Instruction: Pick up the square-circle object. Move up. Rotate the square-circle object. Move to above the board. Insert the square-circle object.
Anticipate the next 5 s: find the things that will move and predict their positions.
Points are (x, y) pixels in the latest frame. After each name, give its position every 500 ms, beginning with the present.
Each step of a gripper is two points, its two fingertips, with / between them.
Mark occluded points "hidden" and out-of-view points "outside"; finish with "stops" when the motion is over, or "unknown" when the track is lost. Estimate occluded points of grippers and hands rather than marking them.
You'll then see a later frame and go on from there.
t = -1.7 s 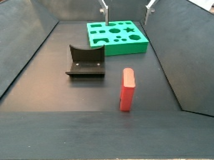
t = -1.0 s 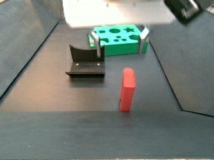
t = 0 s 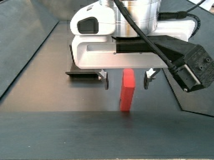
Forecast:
red square-circle peg: (127, 89) (127, 88) (127, 87) (128, 82) (134, 59) (139, 35) (141, 14) (140, 9) (137, 26) (135, 42) (133, 52)
gripper: (109, 87)/(142, 86) (119, 86)/(134, 86) (118, 84)/(133, 84) (119, 80)/(134, 80) (122, 64)/(139, 64) (130, 30)/(146, 30) (133, 2)/(148, 2) outside (131, 19)/(144, 19) (128, 38)/(140, 38) (127, 50)/(137, 50)

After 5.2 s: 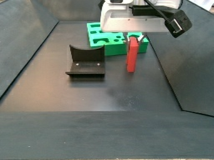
red square-circle peg: (132, 54) (132, 54) (132, 54) (132, 54) (132, 54) (132, 54) (132, 54) (132, 54) (133, 52) (134, 44) (136, 31)
gripper: (126, 50)/(137, 50) (119, 49)/(143, 49) (121, 33)/(147, 33) (122, 32)/(148, 36) (124, 31)/(147, 38) (126, 30)/(144, 40) (130, 29)/(140, 41) (132, 31)/(137, 43) (131, 44)/(135, 57) (131, 46)/(133, 52) (134, 27)/(136, 32)

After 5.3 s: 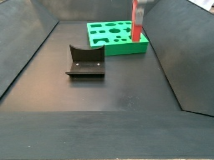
red square-circle peg: (137, 20) (140, 3) (134, 0) hidden hidden hidden hidden hidden (120, 0) (128, 4) (130, 8)
gripper: (135, 16)/(137, 21) outside outside outside outside outside outside outside outside (124, 5)/(131, 4) (126, 8)/(133, 8)

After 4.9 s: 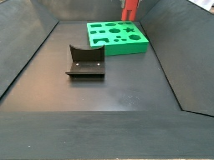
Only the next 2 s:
red square-circle peg: (130, 7) (128, 10) (126, 12) (126, 14) (127, 19)
gripper: (126, 7)/(133, 7) (124, 11)/(131, 10) (121, 11)/(129, 11) (122, 13)/(129, 13) (123, 19)/(130, 18)

